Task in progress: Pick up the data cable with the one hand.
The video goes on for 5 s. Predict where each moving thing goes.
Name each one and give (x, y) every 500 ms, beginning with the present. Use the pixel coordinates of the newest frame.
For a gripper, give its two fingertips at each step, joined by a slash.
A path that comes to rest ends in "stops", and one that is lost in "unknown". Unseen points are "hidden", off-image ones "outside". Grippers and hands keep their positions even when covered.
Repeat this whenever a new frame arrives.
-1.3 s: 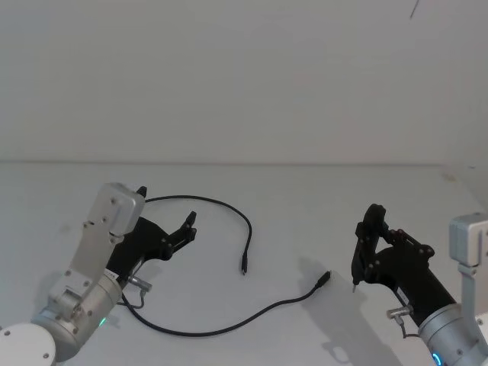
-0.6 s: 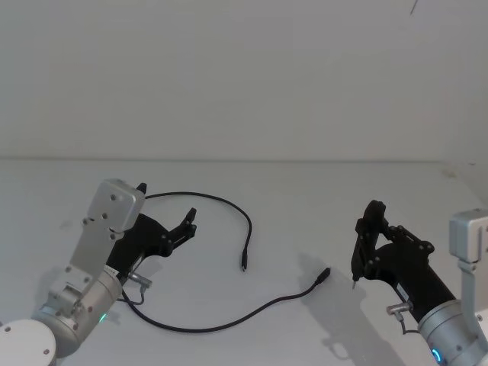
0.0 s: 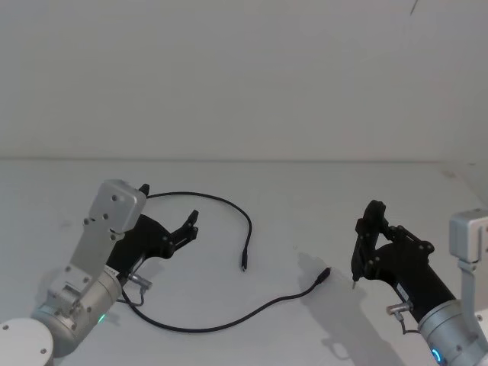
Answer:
black test pen: (366, 241) (366, 242) (366, 243) (366, 245) (366, 245) (366, 245) (366, 245) (366, 245) (366, 244) (367, 224) (368, 191)
robot's left gripper: (149, 187)/(196, 215) (168, 198)/(210, 231) (193, 223)/(229, 259) (223, 247)/(255, 282) (240, 262)/(271, 296) (249, 272)/(280, 306) (255, 279)/(284, 311) (263, 287)/(279, 304) (268, 295)/(270, 297) (269, 293)/(271, 295) (263, 279)/(265, 281)
robot's right gripper: (362, 223)/(377, 219) (362, 223)/(377, 219) (362, 223)/(377, 219) (362, 223)/(377, 219) (362, 223)/(377, 219) (362, 223)/(377, 219) (362, 223)/(377, 219) (362, 223)/(377, 219) (362, 223)/(377, 219) (364, 208)/(379, 205) (368, 164)/(383, 161)

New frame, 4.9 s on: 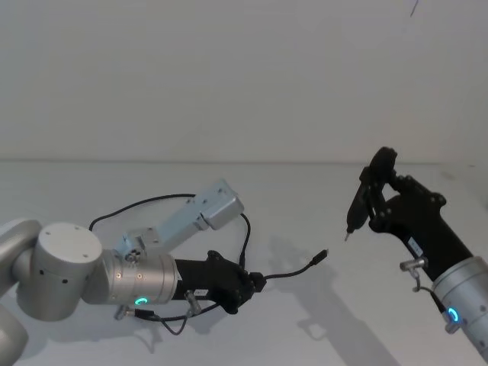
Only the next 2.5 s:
black test pen: (369, 191) (365, 186) (361, 181) (358, 182) (357, 193) (355, 195)
robot's left gripper: (264, 280)/(266, 283) (260, 273)/(262, 275) stops
robot's right gripper: (368, 168)/(383, 165) (367, 149)/(382, 146) (362, 151)/(376, 149) (359, 158)/(372, 157) (358, 166)/(372, 164) (356, 169)/(369, 167)

